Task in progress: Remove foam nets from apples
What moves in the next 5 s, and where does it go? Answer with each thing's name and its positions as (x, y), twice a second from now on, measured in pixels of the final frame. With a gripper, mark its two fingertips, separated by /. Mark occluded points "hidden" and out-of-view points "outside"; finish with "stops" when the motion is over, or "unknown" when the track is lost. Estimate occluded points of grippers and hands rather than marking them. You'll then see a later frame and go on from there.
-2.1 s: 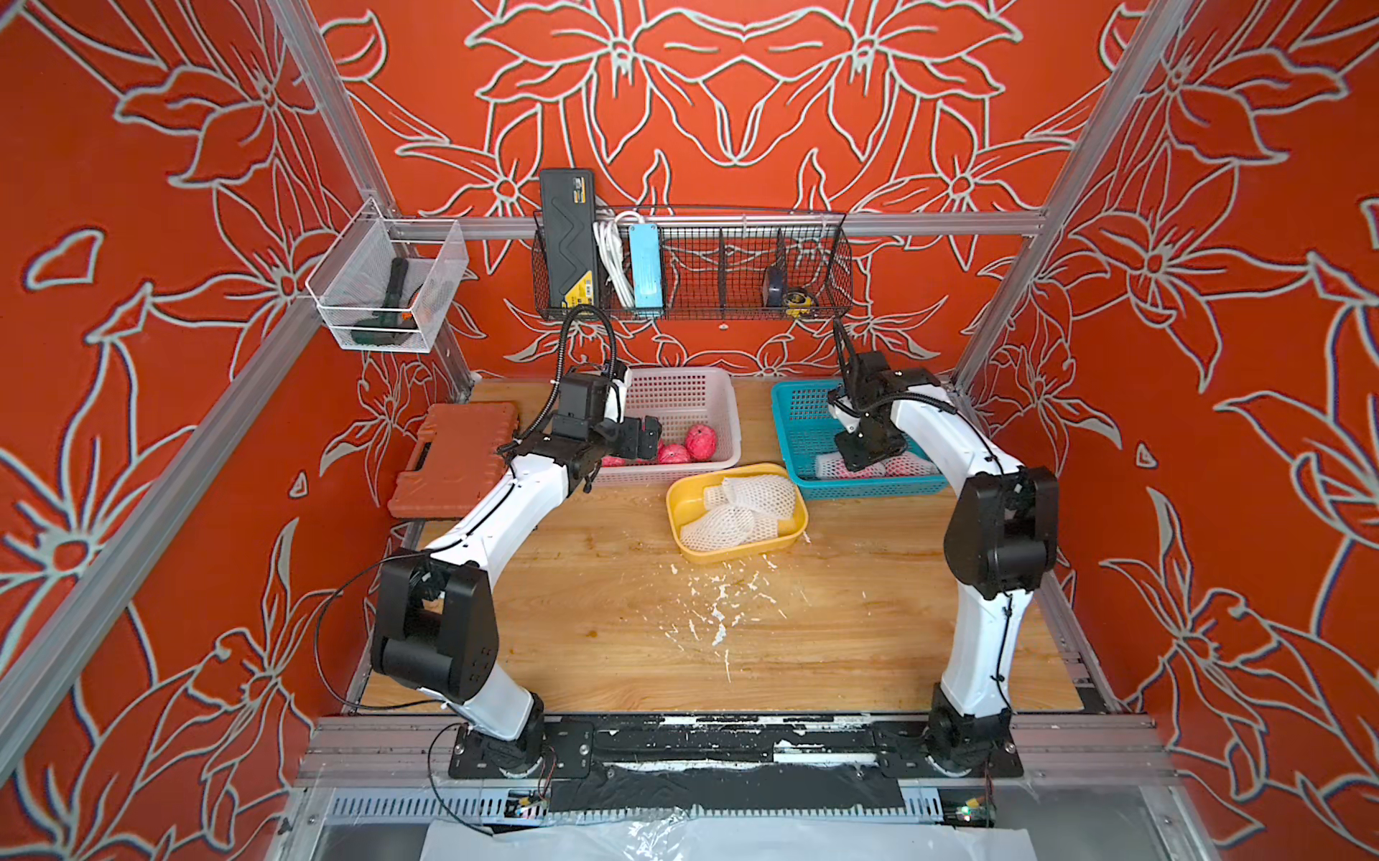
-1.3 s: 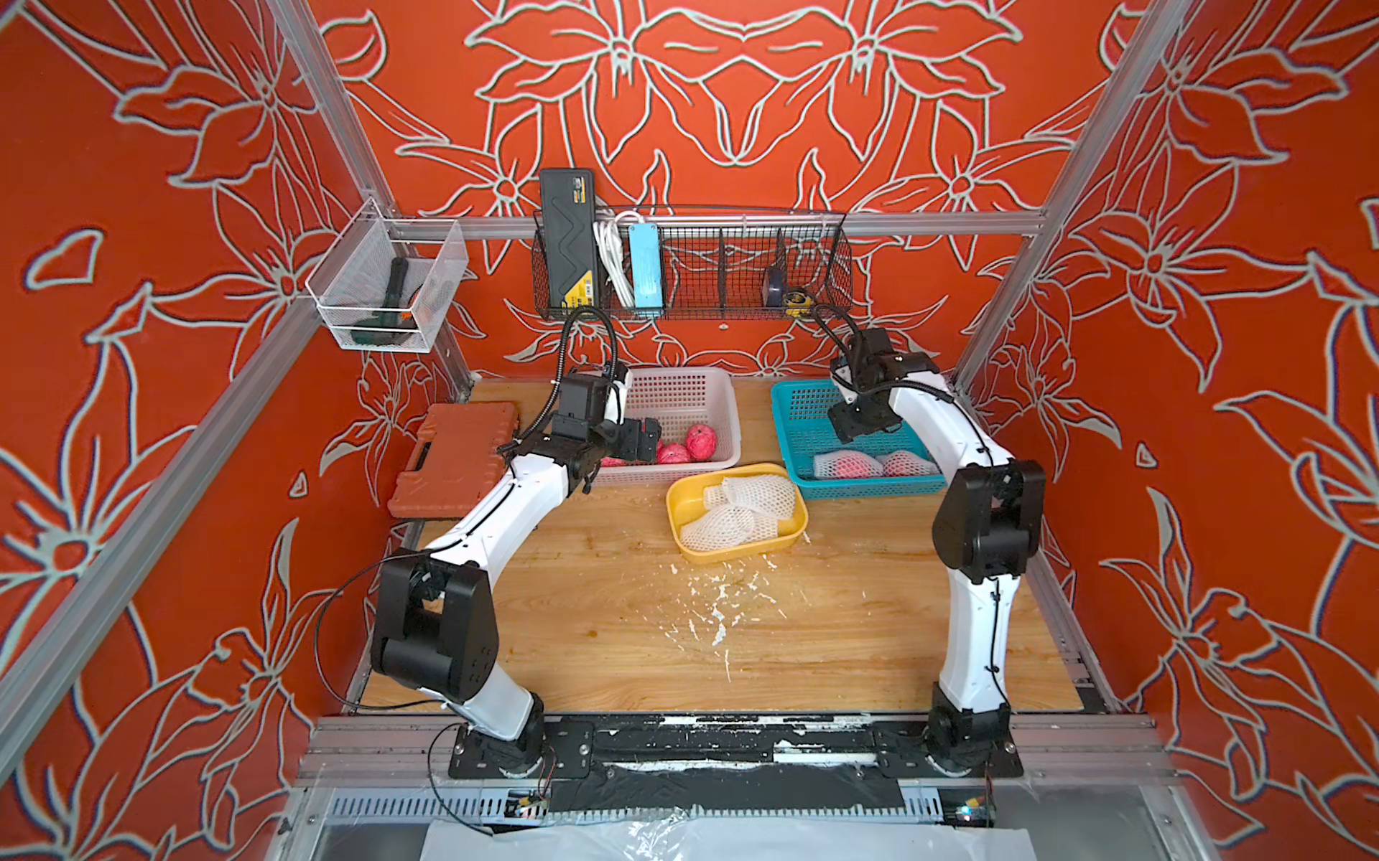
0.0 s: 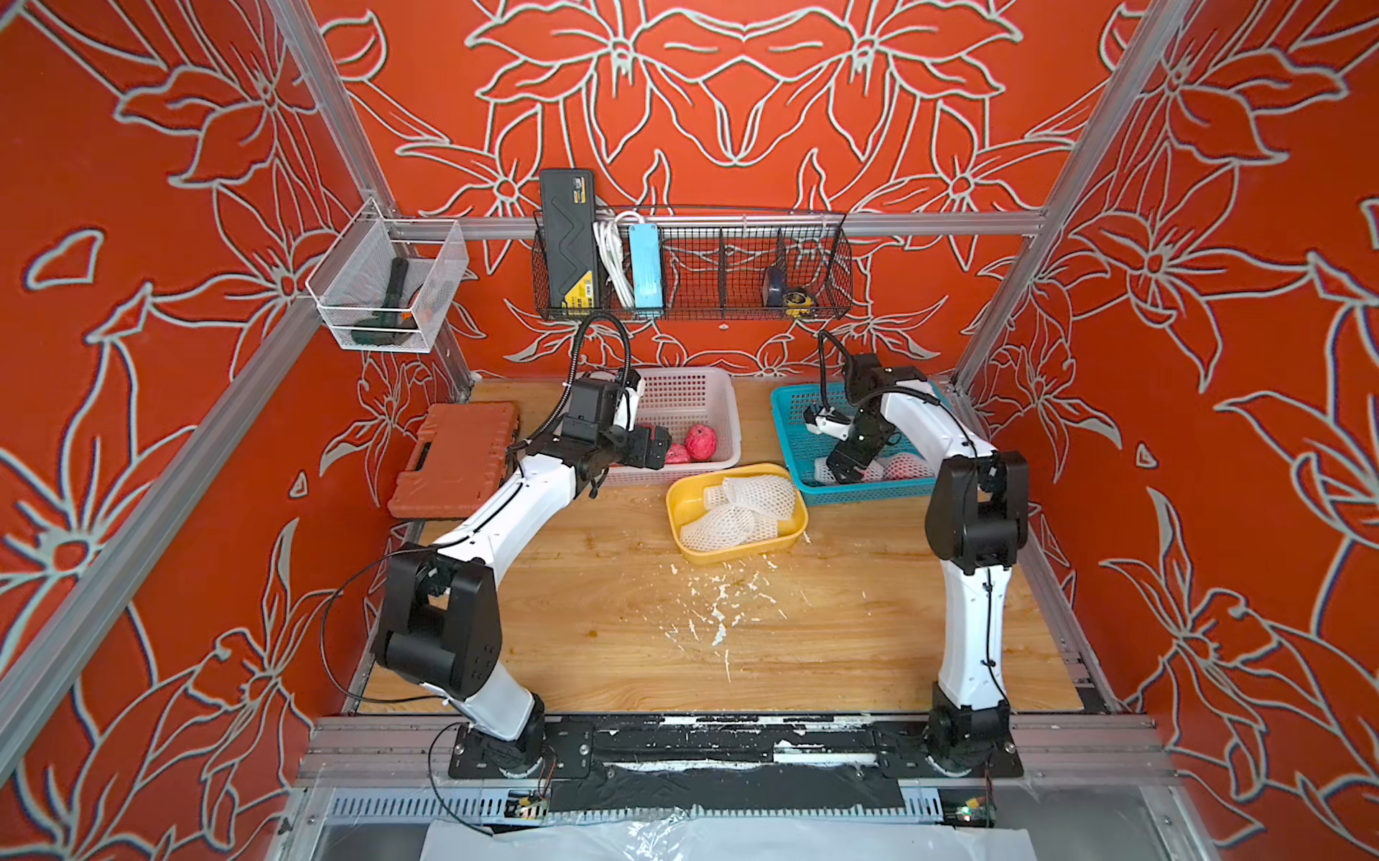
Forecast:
red apple: (853, 467) (854, 466) (855, 462) (850, 449) (844, 437) (832, 453) (791, 507) (765, 564) (757, 577) stops
white foam net: (849, 467) (849, 465) (849, 460) (845, 445) (839, 431) (827, 447) (787, 503) (761, 562) (752, 574) stops
left gripper: (670, 435)/(664, 465) (671, 435)/(664, 465) (672, 435)/(666, 465) (678, 437)/(671, 468) (686, 441)/(677, 471) (689, 453)/(680, 483) (688, 479)/(672, 509) (681, 502)/(664, 532) (681, 513)/(664, 544) (681, 525)/(664, 555) (690, 534)/(671, 565)
right gripper: (827, 465)/(847, 482) (828, 461)/(846, 479) (830, 450)/(845, 470) (830, 440)/(846, 459) (828, 432)/(845, 451) (820, 453)/(843, 476) (785, 515)/(816, 541) (761, 571)/(795, 597) (752, 586)/(787, 609) (743, 601)/(778, 622) (752, 601)/(785, 627)

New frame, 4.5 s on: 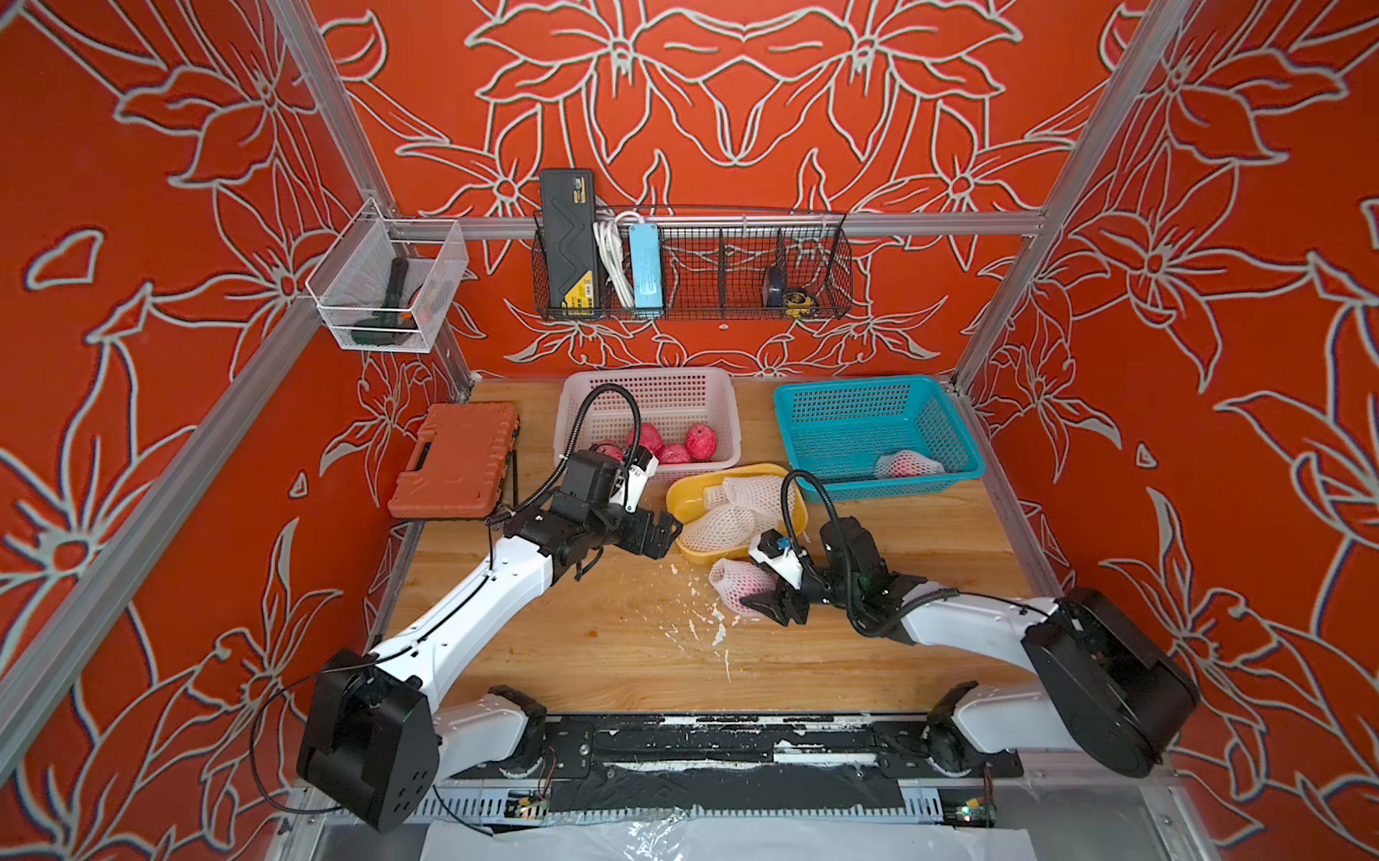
left gripper: (681, 525)/(664, 555) (690, 534)/(671, 565) (698, 542)/(678, 572) (704, 551)/(685, 580) (698, 550)/(680, 578) (683, 542)/(668, 569) (669, 533)/(655, 559) (669, 533)/(656, 559) (680, 545)/(669, 564) (698, 566)/(688, 576) (709, 573)/(701, 581)
right gripper: (743, 601)/(778, 622) (752, 601)/(785, 627) (760, 602)/(793, 630) (768, 603)/(799, 632) (758, 599)/(784, 628) (736, 594)/(754, 619) (713, 589)/(724, 611) (722, 590)/(733, 613) (728, 592)/(741, 616) stops

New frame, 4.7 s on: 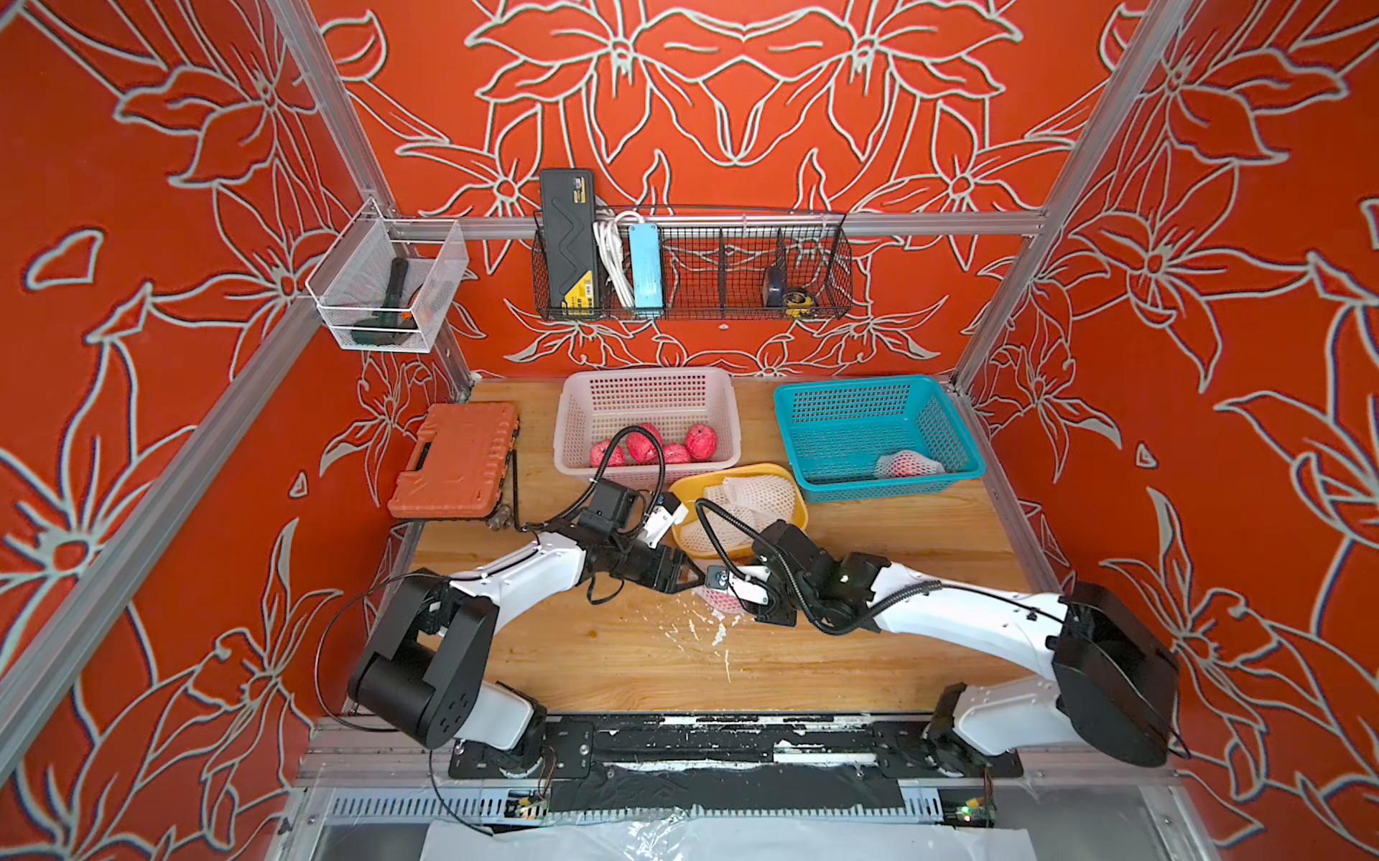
left gripper: (705, 575)/(696, 583) (713, 572)/(705, 580) (721, 569)/(714, 576) (725, 574)/(717, 582) (727, 582)/(716, 594) stops

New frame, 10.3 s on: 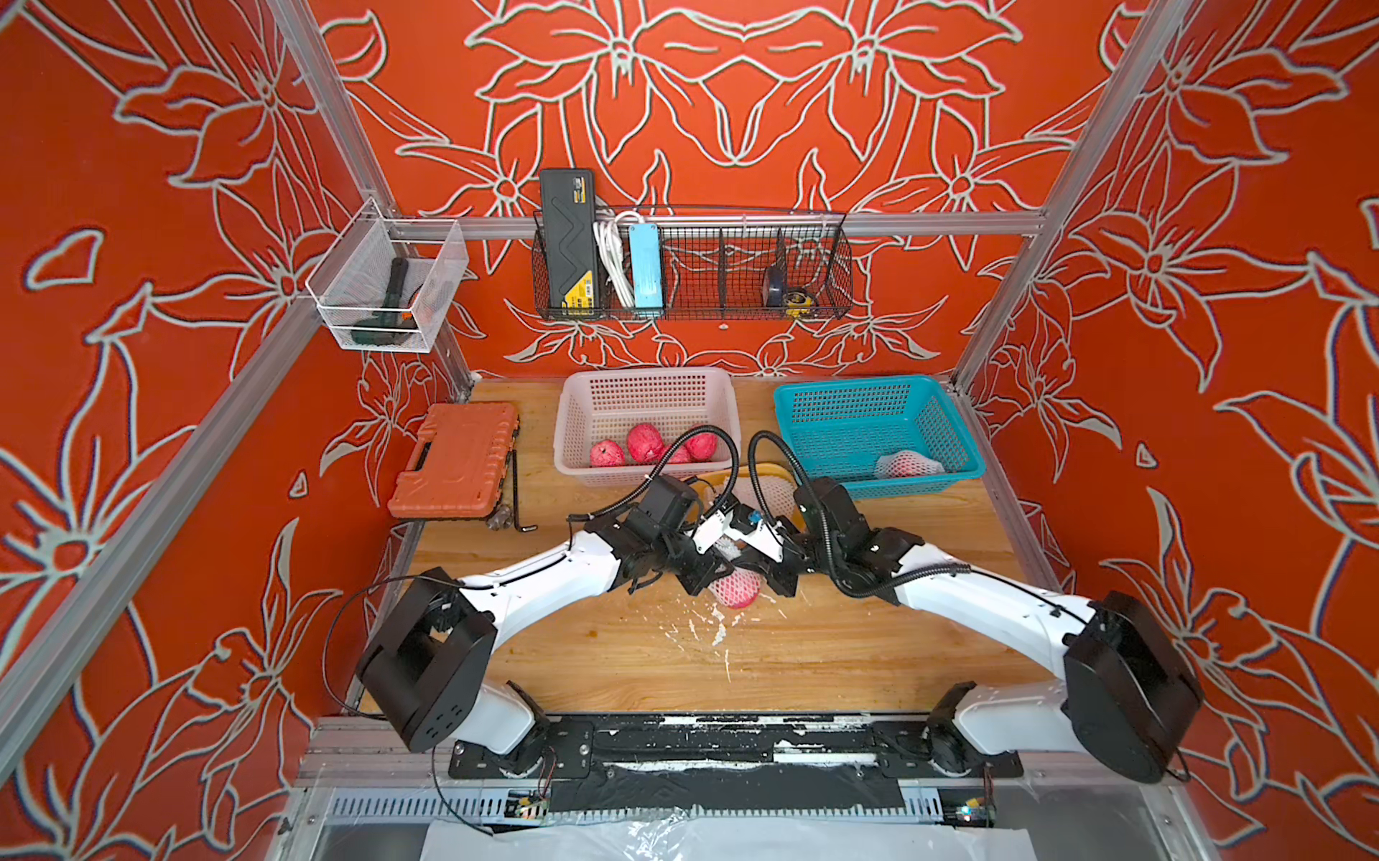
white foam net: (735, 573) (735, 570) (735, 555) (735, 554) (741, 535) (750, 512) (748, 516) (746, 519) (742, 523) (733, 524) (727, 523)
left gripper: (733, 564)/(720, 577) (733, 562)/(720, 575) (737, 553)/(724, 566) (739, 551)/(724, 566) (740, 537)/(720, 558) (741, 519)/(715, 549) (735, 528)/(709, 559) (728, 537)/(702, 569) stops
right gripper: (735, 555)/(745, 566) (735, 553)/(745, 564) (739, 540)/(750, 551) (739, 538)/(750, 549) (752, 524)/(762, 535) (769, 506)/(778, 519) (768, 509)/(778, 523) (768, 512)/(778, 527) (764, 519)/(774, 534) (755, 524)/(766, 539) (748, 521)/(759, 536)

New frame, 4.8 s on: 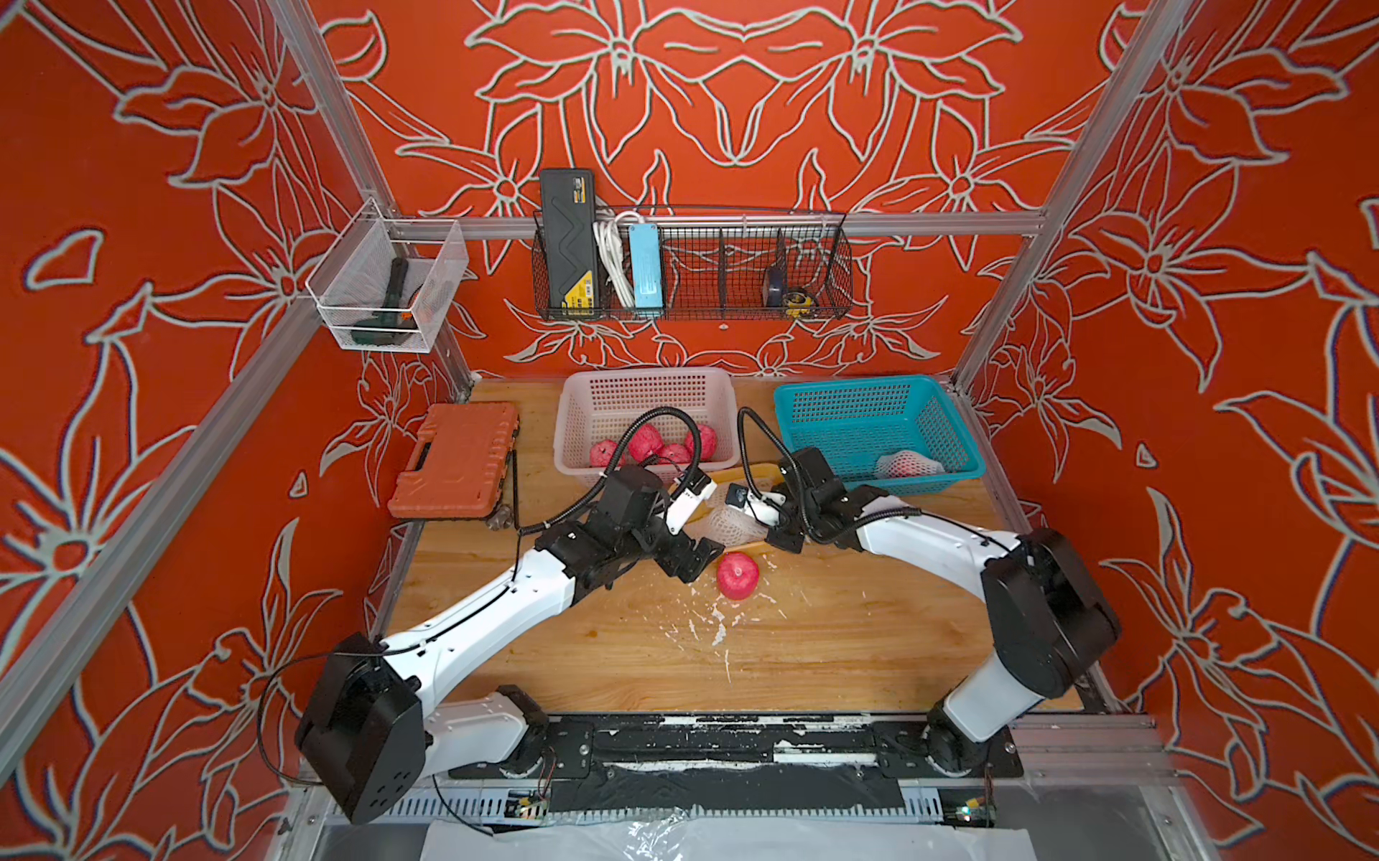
left gripper: (724, 542)/(698, 575) (724, 542)/(698, 575) (724, 544)/(698, 577) (721, 552)/(695, 584) (717, 559)/(691, 592) (715, 565)/(689, 597) (715, 570)/(689, 603) (716, 572)/(690, 603) (717, 574)/(692, 605) (725, 586)/(697, 616) (734, 599)/(706, 627)
right gripper: (750, 523)/(761, 538) (745, 519)/(756, 534) (749, 521)/(760, 536) (754, 524)/(768, 542) (759, 529)/(774, 548) (757, 530)/(772, 549) (750, 527)/(765, 547) (748, 523)/(763, 544) (753, 523)/(768, 546) (758, 534)/(777, 560) (766, 542)/(789, 567)

